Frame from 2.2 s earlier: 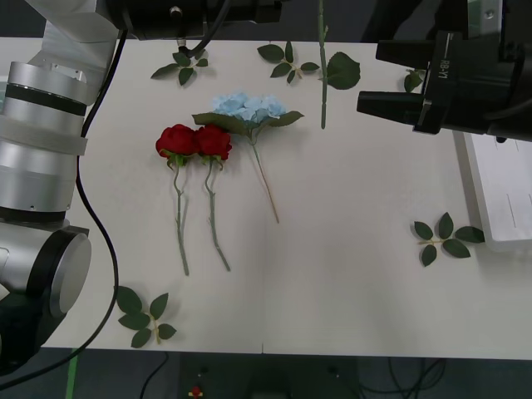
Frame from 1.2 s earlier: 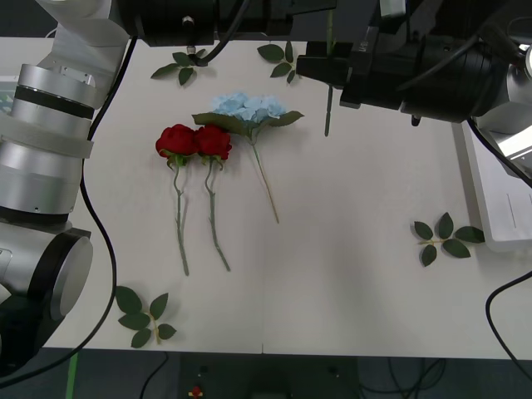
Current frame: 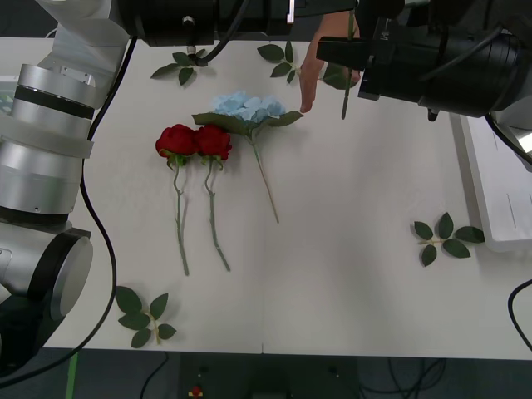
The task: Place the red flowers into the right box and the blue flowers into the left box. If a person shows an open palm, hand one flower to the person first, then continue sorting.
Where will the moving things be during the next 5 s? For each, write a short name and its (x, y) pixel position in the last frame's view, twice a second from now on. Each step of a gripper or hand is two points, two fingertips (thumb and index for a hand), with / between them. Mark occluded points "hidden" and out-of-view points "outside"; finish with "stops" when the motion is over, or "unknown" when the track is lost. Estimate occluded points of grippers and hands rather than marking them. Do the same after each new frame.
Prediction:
red rose: (350, 35) (373, 28) (391, 23) hidden hidden hidden hidden hidden hidden hidden hidden
human hand: (355, 81)/(304, 111) (373, 67)/(331, 100) (392, 59)/(359, 88) (402, 72)/(381, 80) (398, 71)/(377, 79) outside outside outside outside outside outside
robot's left gripper: outside outside outside (222, 24)/(192, 55) (200, 81)/(150, 121) (207, 113)/(156, 142) (196, 114)/(150, 143) (196, 155)/(157, 176) (204, 177)/(168, 194) (199, 182)/(163, 196) (188, 185)/(159, 193)
robot's right gripper: (318, 43)/(318, 42) (339, 16)/(339, 15) outside outside (369, 4)/outside (364, 6)/outside (385, 49)/(411, 20) (452, 115)/(458, 77) (465, 144)/(462, 107) stops

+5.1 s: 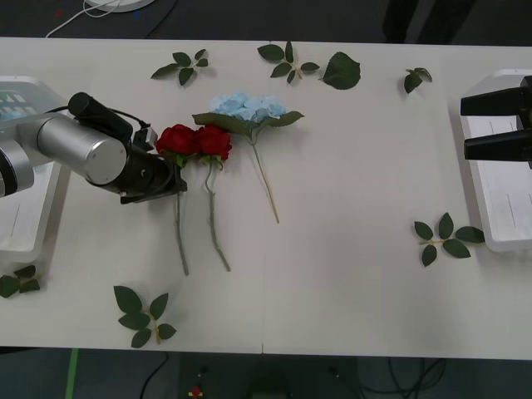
red rose: (178, 193) (174, 190) (165, 162) (175, 77) (268, 59) (380, 50) (426, 50) (428, 50) stops
robot's left gripper: (184, 187)/(162, 193) (172, 190)/(172, 190) (177, 169)/(177, 169) (129, 50)/(129, 50) outside outside outside outside outside outside outside
robot's right gripper: (466, 143)/(462, 107) (467, 143)/(461, 107) (467, 143)/(461, 106) (467, 143)/(461, 106) (468, 143)/(461, 106) (467, 117)/(459, 88) (432, 96)/(429, 76) (410, 74)/(406, 64) (407, 60)/(407, 60) stops

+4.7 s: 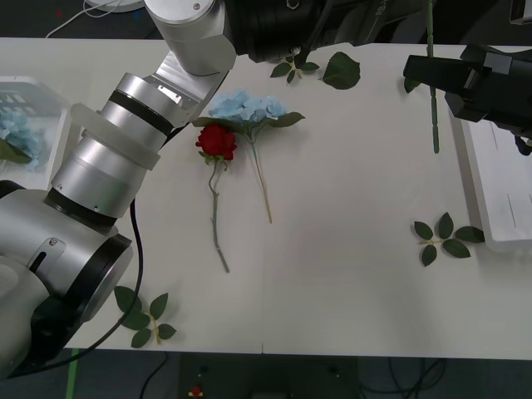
red rose: (431, 52) (431, 52) (494, 62) hidden hidden hidden (529, 122) (529, 122) hidden hidden hidden
robot's left gripper: outside outside outside (307, 6)/(274, 30) (236, 98)/(193, 120) (244, 160)/(201, 164) (234, 175)/(195, 179) (237, 181)/(199, 184) (238, 179)/(202, 181) (230, 179)/(203, 179) (214, 178)/(214, 178)
robot's right gripper: (407, 61)/(407, 61) (408, 61)/(407, 61) (481, 91)/(482, 91) outside outside outside outside outside (467, 115)/(491, 116) (446, 141)/(443, 116) (442, 167)/(420, 134)

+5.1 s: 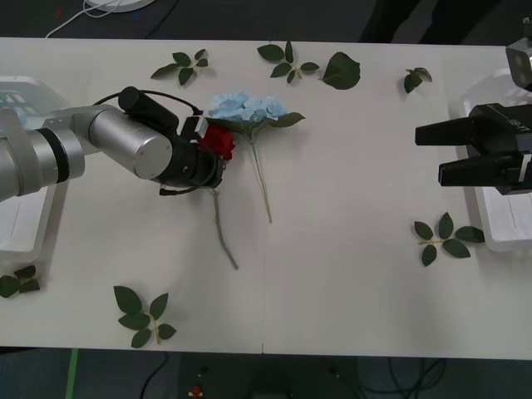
red rose: (215, 191) (209, 185) (194, 126) (231, 38) (320, 32) (366, 40) (387, 45) (392, 47) (397, 48) (402, 50) (402, 50)
robot's left gripper: (214, 178)/(214, 178) (206, 174)/(206, 174) (186, 115)/(186, 115) (191, 30)/(191, 31) outside outside outside outside outside outside outside
robot's right gripper: (439, 169)/(417, 136) (439, 175)/(413, 141) (439, 176)/(412, 142) (439, 176)/(412, 142) (439, 176)/(412, 142) (428, 133)/(411, 132) (407, 76)/(398, 90) (374, 54)/(371, 72) (366, 58)/(365, 65) stops

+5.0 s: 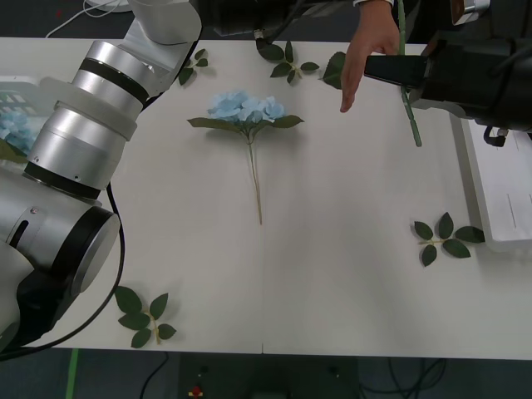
red rose: (402, 50) (402, 50) (405, 48) (422, 33) hidden hidden hidden hidden hidden hidden hidden
human hand: (398, 75)/(343, 111) (400, 75)/(347, 112) (404, 73)/(350, 112) (411, 71)/(354, 110) (416, 72)/(370, 99) (420, 73)/(387, 89) (422, 73)/(396, 82) outside outside outside outside
robot's left gripper: outside outside outside outside outside outside outside outside outside outside outside/(256, 29)
robot's right gripper: (365, 62)/(365, 62) (365, 62)/(365, 62) (368, 59)/(368, 59) (388, 30)/(389, 30) (413, 4)/(413, 4) outside outside (395, 4)/outside (378, 21)/(411, 12) (405, 79)/(412, 60) (429, 117)/(417, 88)

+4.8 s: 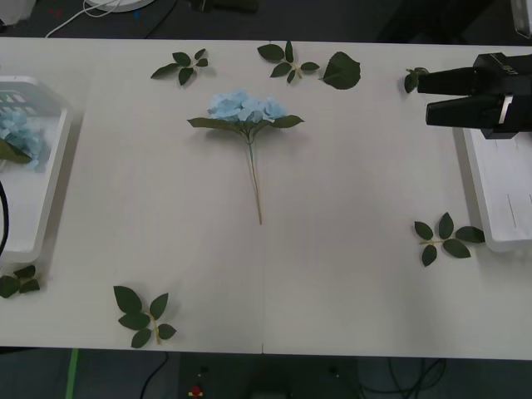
robot's left gripper: outside (317, 48)/(275, 102) (282, 114)/(252, 155) (255, 112)/(231, 152) (254, 138)/(216, 159) (274, 157)/(235, 173) (282, 155)/(243, 165) (267, 161)/(233, 166) (259, 161)/(235, 162) (259, 166)/(230, 166) (241, 164)/(239, 163)
robot's right gripper: (427, 107)/(418, 82) (424, 126)/(408, 93) (423, 126)/(407, 93) (424, 125)/(408, 92) (424, 124)/(408, 92) stops

